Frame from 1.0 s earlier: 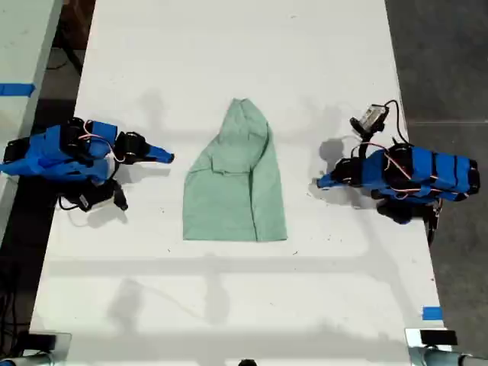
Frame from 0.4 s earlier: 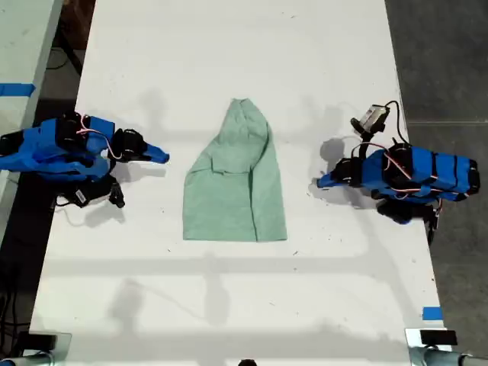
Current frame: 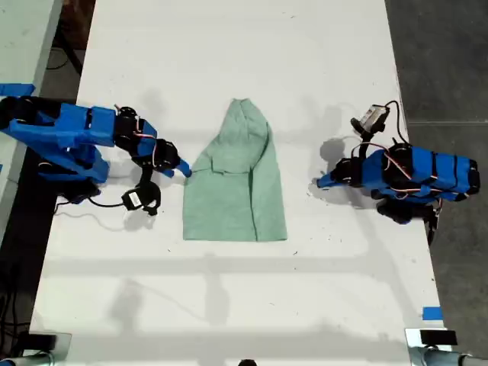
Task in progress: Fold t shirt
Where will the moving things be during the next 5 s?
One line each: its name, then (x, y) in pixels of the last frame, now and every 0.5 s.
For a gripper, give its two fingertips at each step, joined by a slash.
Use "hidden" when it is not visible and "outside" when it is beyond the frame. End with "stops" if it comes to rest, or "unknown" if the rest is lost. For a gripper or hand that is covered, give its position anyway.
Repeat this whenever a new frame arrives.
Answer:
robot's left gripper: (180, 173)/(189, 173) (189, 193)/(198, 193) (190, 191)/(191, 191) (192, 174)/(192, 174) (224, 176)/(232, 176) (236, 179)/(248, 181) (245, 181)/(255, 181) (216, 173)/(229, 175) (224, 179)/(224, 179) (248, 181)/(255, 181) (242, 187)/(253, 188)

